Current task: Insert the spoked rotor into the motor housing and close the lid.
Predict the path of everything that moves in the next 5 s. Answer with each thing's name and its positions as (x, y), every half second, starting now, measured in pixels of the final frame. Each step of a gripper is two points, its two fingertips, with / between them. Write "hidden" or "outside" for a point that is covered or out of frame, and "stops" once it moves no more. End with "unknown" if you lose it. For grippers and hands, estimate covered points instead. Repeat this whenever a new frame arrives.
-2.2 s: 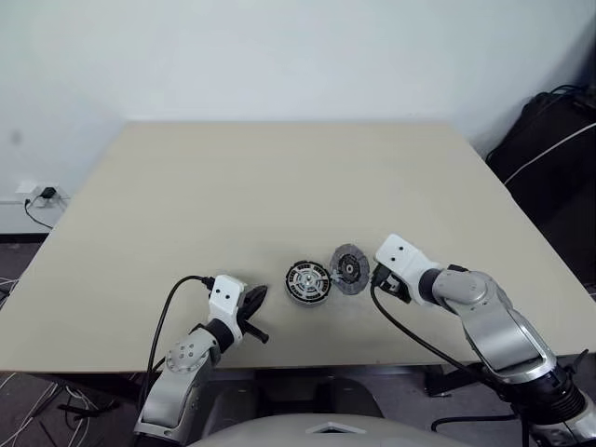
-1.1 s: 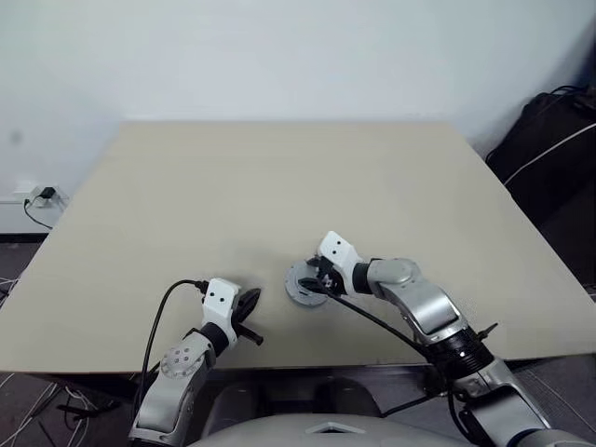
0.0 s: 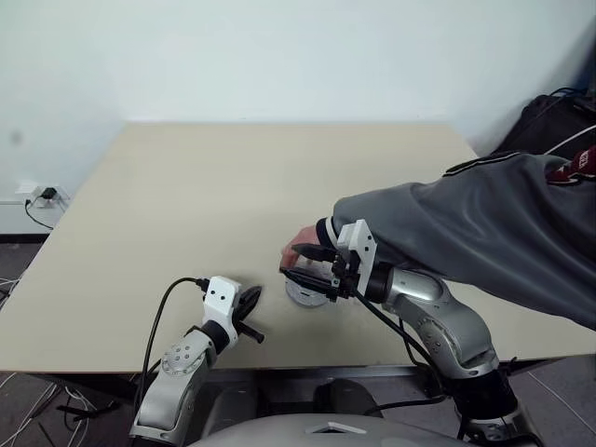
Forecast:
grey hinged lid: (307, 281) (308, 280) (312, 275) (316, 271) (319, 270) (322, 269) (322, 269) (320, 270) (311, 272) (310, 278) (308, 281)
right gripper: (279, 269)/(291, 247) (277, 270)/(288, 247) (275, 270)/(286, 247) (294, 267)/(305, 246) (327, 262)/(337, 245) (359, 258)/(370, 244) (342, 288)/(351, 267) (323, 284)/(331, 264) (309, 281)/(319, 262) (301, 274)/(319, 248) (297, 283)/(317, 255)

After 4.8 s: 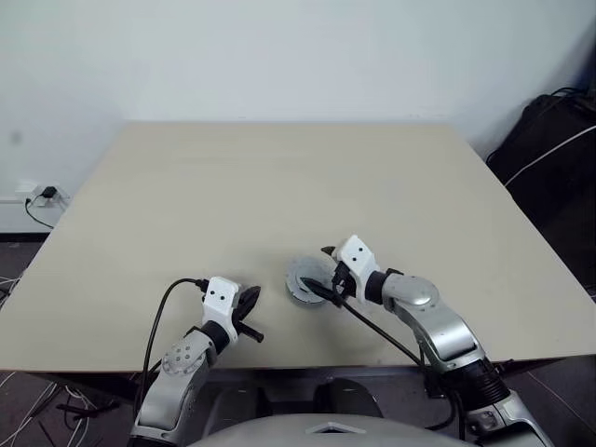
left gripper: (261, 286)/(257, 291) (261, 283)/(258, 290) (261, 285)/(258, 291) (261, 286)/(258, 291) (261, 287)/(258, 291) (261, 287)/(258, 291) (276, 256)/(273, 264) (294, 266)/(289, 273) (295, 277)/(290, 282) stops
right gripper: (300, 277)/(320, 249) (292, 292)/(311, 264) (294, 288)/(312, 263) (295, 287)/(312, 264) (294, 286)/(310, 262) (295, 287)/(311, 263) (294, 288)/(311, 264) (294, 288)/(311, 264) (294, 288)/(312, 264) (322, 293)/(342, 269) (334, 264)/(358, 261)

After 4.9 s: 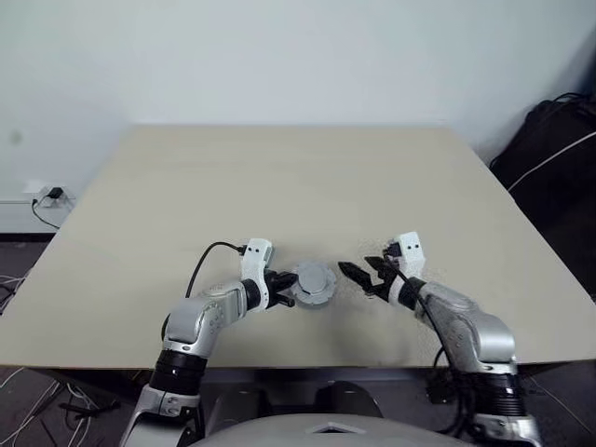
round grey motor housing: (313, 285) (313, 285) (310, 287) (304, 288) (300, 287) (298, 285) (297, 268) (281, 259) (274, 267) (270, 271) (251, 258)
grey hinged lid: (313, 282) (313, 282) (310, 284) (304, 285) (300, 284) (298, 282) (297, 265) (281, 255) (274, 263) (270, 267) (251, 254)
left gripper: (298, 275)/(293, 282) (299, 275)/(293, 282) (297, 274)/(292, 282) (298, 270)/(293, 279) (299, 268)/(294, 277) (265, 256)/(264, 263) (244, 261)/(245, 268) (256, 259)/(258, 272) (267, 258)/(266, 273) (269, 259)/(267, 272) (250, 247)/(250, 259)
right gripper: (337, 263)/(363, 258) (322, 271)/(336, 272) (313, 278)/(321, 285) (310, 287)/(316, 296) (309, 291)/(315, 299) (309, 287)/(315, 296) (310, 272)/(315, 283) (294, 264)/(301, 276) (289, 271)/(295, 282) (286, 272)/(293, 283) (292, 273)/(313, 266)

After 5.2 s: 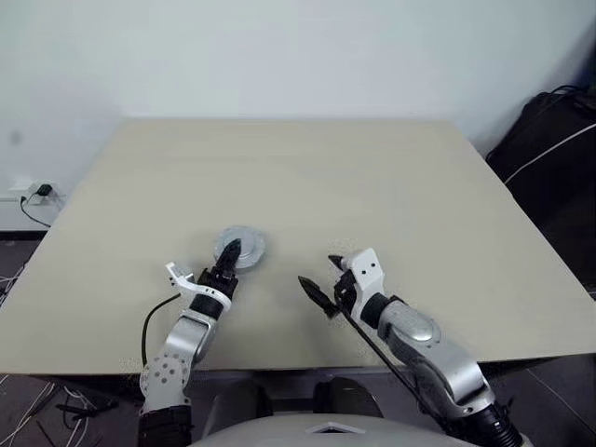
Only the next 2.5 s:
round grey motor housing: (239, 250) (239, 236) (239, 225) (239, 228) (239, 231) (238, 234)
grey hinged lid: (239, 246) (239, 232) (239, 222) (239, 225) (239, 228) (238, 230)
left gripper: (238, 238)/(238, 250) (239, 224)/(239, 237) (240, 212)/(240, 226) (219, 231)/(232, 239) (197, 250)/(224, 252) (183, 263)/(222, 260)
right gripper: (298, 276)/(328, 256) (304, 274)/(336, 255) (309, 273)/(342, 254) (326, 269)/(360, 256) (342, 265)/(379, 258) (358, 264)/(396, 262)

